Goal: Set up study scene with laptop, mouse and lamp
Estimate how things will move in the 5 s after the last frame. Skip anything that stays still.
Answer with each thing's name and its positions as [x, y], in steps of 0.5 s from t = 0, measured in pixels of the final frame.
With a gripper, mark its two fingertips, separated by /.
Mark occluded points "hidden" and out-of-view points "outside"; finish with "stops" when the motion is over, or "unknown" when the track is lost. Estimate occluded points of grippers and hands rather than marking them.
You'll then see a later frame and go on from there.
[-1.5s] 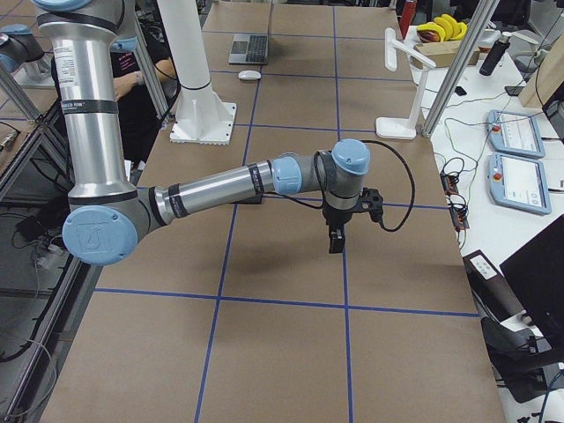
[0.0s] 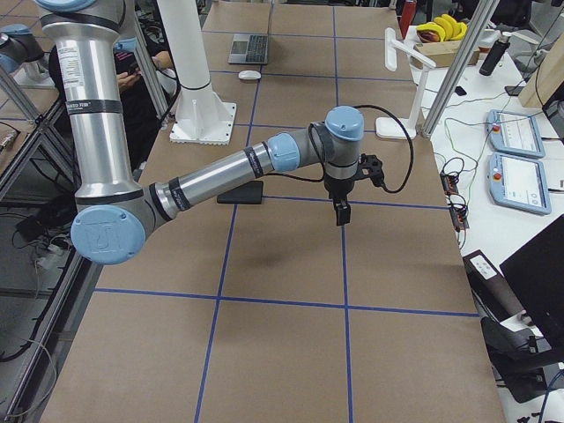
robot's left gripper: outside [306, 5]/[294, 7] [290, 15]/[276, 14] [287, 22]/[271, 21] [282, 27]/[265, 25] [280, 26]/[264, 25] [277, 26]/[261, 24] [275, 26]/[259, 24] [277, 25]/[260, 23] stops
robot's right gripper: [330, 191]/[338, 215] [325, 180]/[335, 204] stops

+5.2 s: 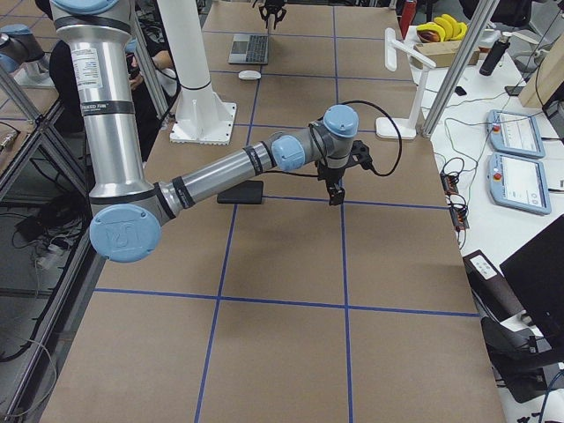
grey laptop: [252, 47] [253, 47] [255, 48] [260, 48] [274, 49] [299, 51] [318, 55] [318, 64] [313, 71] [309, 79] [309, 84]
robot's left gripper: [274, 27]/[265, 26] [273, 27]/[270, 27] [274, 27]/[273, 27] [280, 24]/[279, 24] [293, 23]/[292, 23] [315, 18]/[314, 18] [333, 20]/[332, 20] [331, 34]/[330, 34] [324, 45]/[323, 45] [325, 49]/[324, 49] [327, 52]/[326, 52]
robot's right gripper: [321, 181]/[332, 204] [321, 182]/[331, 205] [320, 183]/[331, 205] [320, 183]/[331, 206] [320, 183]/[331, 206] [320, 185]/[330, 208] [319, 186]/[330, 209] [319, 188]/[329, 211] [319, 190]/[329, 213] stops

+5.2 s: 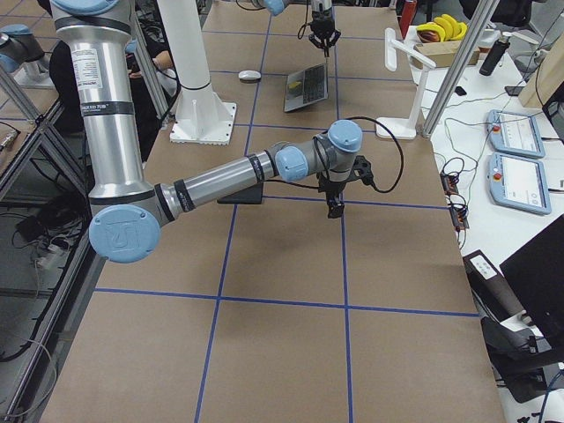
grey laptop: [309, 85] [313, 88] [317, 90] [321, 92] [325, 91] stops
robot's left gripper: [327, 55]/[325, 55] [328, 60]/[326, 60] [333, 59]/[332, 59] [340, 64]/[339, 64] [344, 64]/[343, 64] [345, 66]/[344, 67] [343, 70]/[342, 70] [346, 67]/[336, 70] [346, 58]/[328, 63] [337, 47]/[319, 54] [323, 36]/[307, 44]
robot's right gripper: [321, 193]/[330, 216] [321, 192]/[331, 215] [321, 192]/[331, 215] [321, 192]/[331, 215] [321, 192]/[331, 216] [321, 193]/[331, 216] [321, 194]/[331, 217] [321, 194]/[331, 217] [321, 193]/[330, 217] [311, 182]/[317, 206] [277, 160]/[281, 181]

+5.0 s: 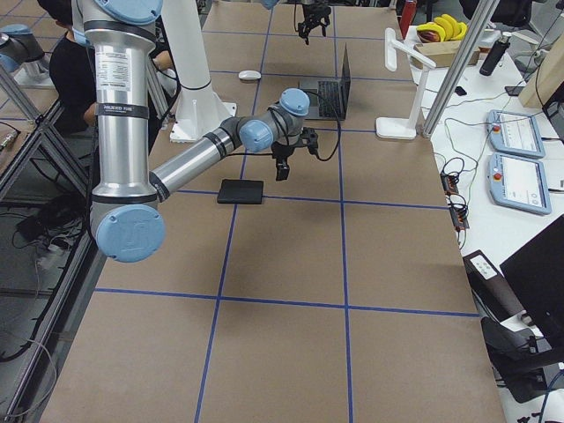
robot's left gripper: [323, 35]/[307, 43] [314, 33]/[299, 40] stops
robot's right gripper: [275, 159]/[279, 180] [256, 154]/[258, 172] [246, 171]/[247, 189] [241, 180]/[242, 200] [241, 184]/[242, 201] [244, 184]/[244, 200] [245, 186]/[245, 201] [245, 189]/[245, 201] stops

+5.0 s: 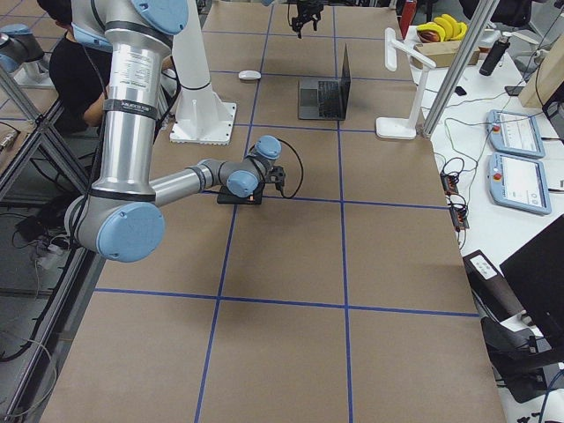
black mouse pad: [241, 191] [241, 191] [241, 191] [241, 190] [253, 184] [265, 178] [281, 164] [302, 137] [310, 133] [318, 128] [324, 126]
robot's right gripper: [244, 193]/[244, 201] [244, 194]/[245, 202] [244, 195]/[244, 203] [244, 197]/[244, 199] [250, 194]/[250, 194] [264, 176]/[264, 176] [290, 147]/[290, 147] [307, 123]/[307, 124] [324, 115]/[324, 115] [329, 111]/[329, 111] [328, 110]/[328, 110]

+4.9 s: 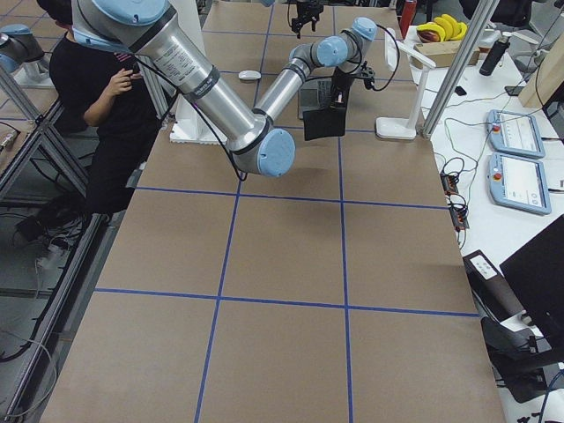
black mouse pad: [324, 124] [323, 134] [323, 142] stops
robot's left gripper: [312, 30]/[298, 37] [312, 30]/[298, 37] [311, 29]/[299, 37] [307, 30]/[296, 38] [294, 37]/[287, 44] [274, 46]/[269, 54] [258, 54]/[255, 63] [254, 58]/[252, 68] [254, 65]/[252, 75] stops
robot's right gripper: [329, 110]/[329, 110] [327, 108]/[328, 113] [327, 100]/[329, 114] [322, 104]/[326, 121] [322, 106]/[328, 124] stops

